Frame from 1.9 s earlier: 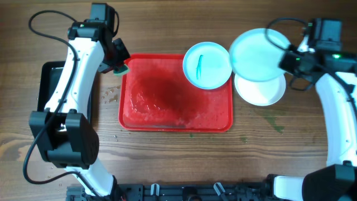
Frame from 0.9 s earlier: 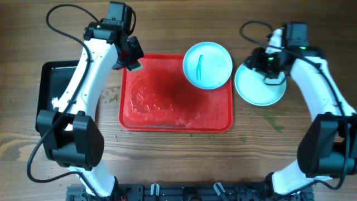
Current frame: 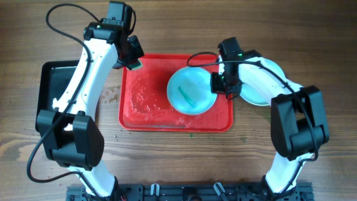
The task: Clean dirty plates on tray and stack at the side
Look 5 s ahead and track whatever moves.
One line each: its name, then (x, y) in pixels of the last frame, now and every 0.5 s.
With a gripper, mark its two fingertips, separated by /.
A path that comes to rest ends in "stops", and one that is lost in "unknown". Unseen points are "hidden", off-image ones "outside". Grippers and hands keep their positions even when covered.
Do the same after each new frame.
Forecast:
light blue plate: (192, 90) (184, 103) (179, 93) (174, 81) (173, 81) (173, 82) (172, 83) (171, 84) (170, 82) (169, 81) (167, 79)
green and yellow sponge: (134, 64) (134, 64) (137, 64) (146, 68) (166, 81) (173, 85) (172, 81) (175, 81) (163, 72) (150, 62) (143, 57)
robot's left gripper: (132, 58)/(132, 58) (132, 58)/(132, 58) (132, 58)/(132, 58) (149, 58)/(149, 58) (164, 80)/(164, 80) (176, 78)/(176, 78) (163, 89)/(163, 89) (174, 73)/(174, 73) (172, 93)/(172, 93) (150, 58)/(150, 58) (141, 58)/(142, 58)
robot's right gripper: (216, 92)/(216, 92) (196, 85)/(205, 81) (201, 89)/(201, 89) (197, 84)/(197, 84) (197, 85)/(197, 85) (197, 85)/(197, 85) (195, 86)/(196, 86) (195, 86)/(196, 86) (195, 86)/(195, 86) (195, 85)/(195, 85) (191, 81)/(191, 82)

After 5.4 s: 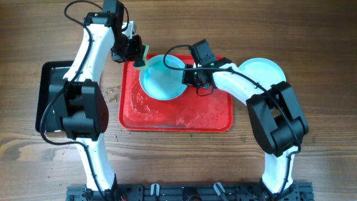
light blue plate: (164, 77) (189, 73) (205, 53) (216, 48) (220, 62) (263, 66) (260, 79) stops
green and yellow sponge: (142, 57) (142, 58) (145, 59) (145, 59) (145, 59) (145, 59) (129, 62) (95, 76) (74, 103) (72, 100) (72, 100)
robot's left gripper: (140, 58)/(140, 58) (141, 59)/(141, 59) (144, 59)/(144, 59) (144, 59)/(144, 59) (144, 60)/(144, 60) (144, 59)/(144, 59) (142, 61)/(142, 61) (89, 81)/(89, 81) (73, 98)/(73, 98) (47, 85)/(66, 69) (47, 79)/(74, 57)
robot's right gripper: (187, 80)/(187, 80) (218, 75)/(218, 75) (228, 58)/(228, 58) (228, 55)/(228, 55) (228, 68)/(228, 68) (296, 79)/(296, 79) (275, 92)/(280, 95) (246, 64)/(259, 67) (236, 63)/(250, 65) (233, 63)/(253, 65) (253, 67)/(286, 66)

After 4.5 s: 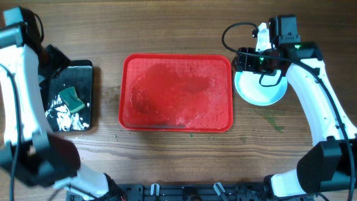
robot's left gripper: (47, 85)/(66, 69) (47, 79)/(74, 57) (48, 79)/(74, 57) (48, 79)/(74, 57) (48, 79)/(74, 57) (47, 75)/(79, 55) (72, 81)/(106, 77) (90, 105)/(120, 104) (93, 106)/(123, 106) stops
robot's right gripper: (233, 63)/(253, 65) (253, 67)/(286, 66) (256, 49)/(293, 39) (240, 108)/(270, 96) (238, 110)/(268, 99) stops

